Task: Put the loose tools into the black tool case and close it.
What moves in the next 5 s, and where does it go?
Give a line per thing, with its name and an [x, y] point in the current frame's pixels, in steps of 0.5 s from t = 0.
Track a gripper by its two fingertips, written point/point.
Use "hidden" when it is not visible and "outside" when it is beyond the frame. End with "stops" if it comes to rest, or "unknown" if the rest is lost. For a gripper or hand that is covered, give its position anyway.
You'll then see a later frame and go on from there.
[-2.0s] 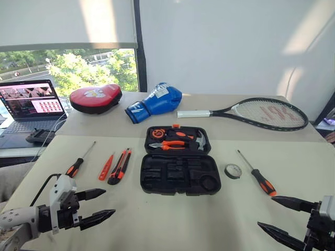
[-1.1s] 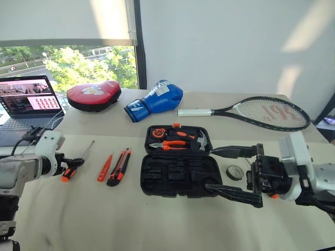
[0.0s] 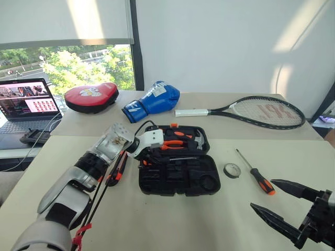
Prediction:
black and orange screwdriver: [259, 176] [263, 178] [265, 179] [264, 178] [262, 177] [261, 175] [253, 164] [202, 157] [191, 161] [188, 165] [185, 166]
orange and black utility knife: [118, 168] [124, 166] [125, 166] [123, 167] [121, 168] [118, 169] [115, 170] [117, 168] [117, 168] [116, 168] [114, 169]
roll of black tape: [232, 170] [237, 172] [239, 173] [237, 173] [236, 172] [234, 171] [231, 170] [232, 170] [232, 170] [231, 170] [228, 169]
black tool case: [178, 162] [182, 159] [182, 158] [181, 158] [180, 158] [178, 158] [175, 158] [176, 158] [176, 158] [175, 159] [171, 160]
left gripper: [164, 158]/[163, 164] [165, 156]/[164, 162] [171, 147]/[174, 156] [168, 149]/[173, 159] [168, 150]/[171, 164] [173, 153]/[177, 173] [172, 147]/[179, 168] [136, 156]/[142, 176] [128, 158]/[133, 179] stops
right gripper: [270, 180]/[250, 203] [268, 177]/[247, 201] [260, 169]/[238, 192] [264, 168]/[242, 186] [270, 167]/[249, 179] [267, 173]/[256, 178] [253, 164]/[249, 168] [200, 155]/[199, 160] [192, 159]/[191, 164] [189, 157]/[188, 163] [181, 156]/[181, 162]

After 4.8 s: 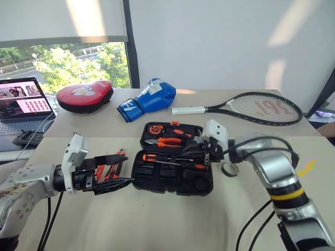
black and orange screwdriver: [163, 158] [161, 159] [163, 159] [165, 159] [171, 159] stops
black and orange screwdriver: [187, 165] [183, 167] [185, 167] [187, 167] [193, 167] stops
orange voltage tester pen: [100, 170] [98, 172] [101, 170] [104, 167] [133, 137] [157, 159] [164, 167] stops
orange and black utility knife: [115, 168] [113, 170] [115, 170] [116, 169] [122, 166] stops
roll of black tape: [230, 169] [225, 169] [228, 170] [231, 171] [237, 173] stops
black tool case: [173, 159] [169, 161] [172, 160] [174, 160] [180, 161] stops
left gripper: [128, 158]/[135, 179] [127, 159]/[133, 180] [111, 169]/[118, 179] [99, 175]/[104, 176] [121, 142]/[126, 148] [147, 158]/[147, 163] [153, 163]/[151, 169] [151, 162]/[150, 168] [154, 159]/[152, 169] [162, 157]/[160, 163] [164, 161]/[164, 164]
right gripper: [183, 151]/[181, 155] [178, 165]/[180, 173] [190, 164]/[188, 184] [199, 163]/[194, 195] [210, 166]/[200, 196] [230, 176]/[217, 205] [239, 180]/[225, 208] [241, 172]/[227, 201] [242, 166]/[231, 194] [240, 166]/[229, 194] [236, 166]/[225, 194]

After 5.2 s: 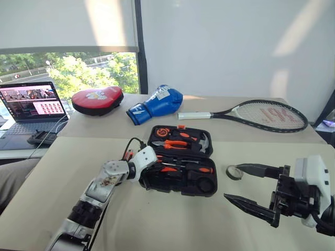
orange and black utility knife: [121, 168] [119, 169] [121, 166] [136, 168] [167, 179] [169, 181] [169, 181] [168, 182] stops
left gripper: [163, 165]/[165, 167] [132, 143]/[140, 147] [120, 162]/[130, 165] [128, 172]/[137, 175] [155, 179]/[157, 187] [158, 169]/[158, 183] [164, 167]/[168, 172] [161, 162]/[165, 170] [158, 157]/[161, 168] [162, 157]/[165, 178] [161, 158]/[166, 182]
right gripper: [235, 166]/[224, 194] [230, 167]/[220, 195] [228, 164]/[220, 192] [229, 163]/[221, 193] [233, 169]/[223, 199] [235, 170]/[223, 199] [237, 170]/[224, 197] [240, 166]/[227, 189] [243, 162]/[229, 181] [237, 163]/[227, 177] [229, 172]/[224, 178]

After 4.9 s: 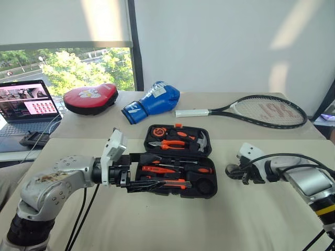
roll of black tape: [233, 172] [207, 178] [205, 182] [205, 185] [203, 186] [204, 186] [205, 185] [202, 192] hidden hidden hidden
black tool case: [177, 162] [177, 162] [178, 162] [178, 162] [175, 162] [175, 162] [178, 158] [177, 171] [176, 175] [177, 163] [178, 158]
left gripper: [162, 158]/[166, 183] [160, 157]/[163, 181] [156, 148]/[160, 161] [153, 139]/[158, 140] [152, 136]/[156, 138] [152, 136]/[156, 140] [145, 133]/[146, 137] [138, 148]/[138, 152] [125, 158]/[130, 173] [124, 172]/[126, 191] [153, 163]/[157, 181]
right gripper: [233, 170]/[229, 176] [209, 178]/[204, 185] [210, 162]/[204, 168] [213, 144]/[206, 149] [207, 140]/[202, 145] [205, 140]/[202, 144] [214, 141]/[213, 145] [224, 164]/[215, 170] [219, 201]/[217, 211] [205, 178]/[203, 183] [205, 169]/[198, 175]

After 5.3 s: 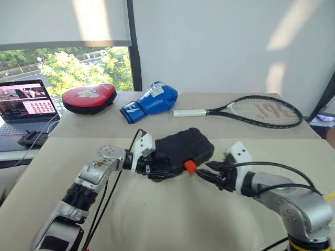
left gripper: [171, 157]/[175, 175] [169, 158]/[173, 176] [168, 160]/[172, 177] [168, 160]/[171, 177] [168, 161]/[172, 178] [168, 161]/[172, 178] [168, 161]/[172, 178] [169, 161]/[173, 178] [169, 160]/[173, 178] [169, 160]/[173, 178] [162, 160]/[167, 178]
right gripper: [205, 164]/[195, 170] [199, 164]/[189, 170] [194, 163]/[186, 170] [192, 163]/[184, 170] [193, 166]/[184, 172] [193, 170]/[184, 175] [192, 170]/[182, 174] [194, 169]/[184, 173] [195, 171]/[188, 174] [197, 172]/[192, 174] [204, 171]/[199, 175]

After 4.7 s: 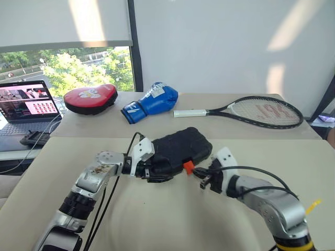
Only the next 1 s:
left gripper: [170, 160]/[174, 178] [156, 161]/[163, 178] [143, 161]/[152, 179]
right gripper: [196, 168]/[192, 171] [209, 172]/[203, 178] [222, 176]/[214, 185]

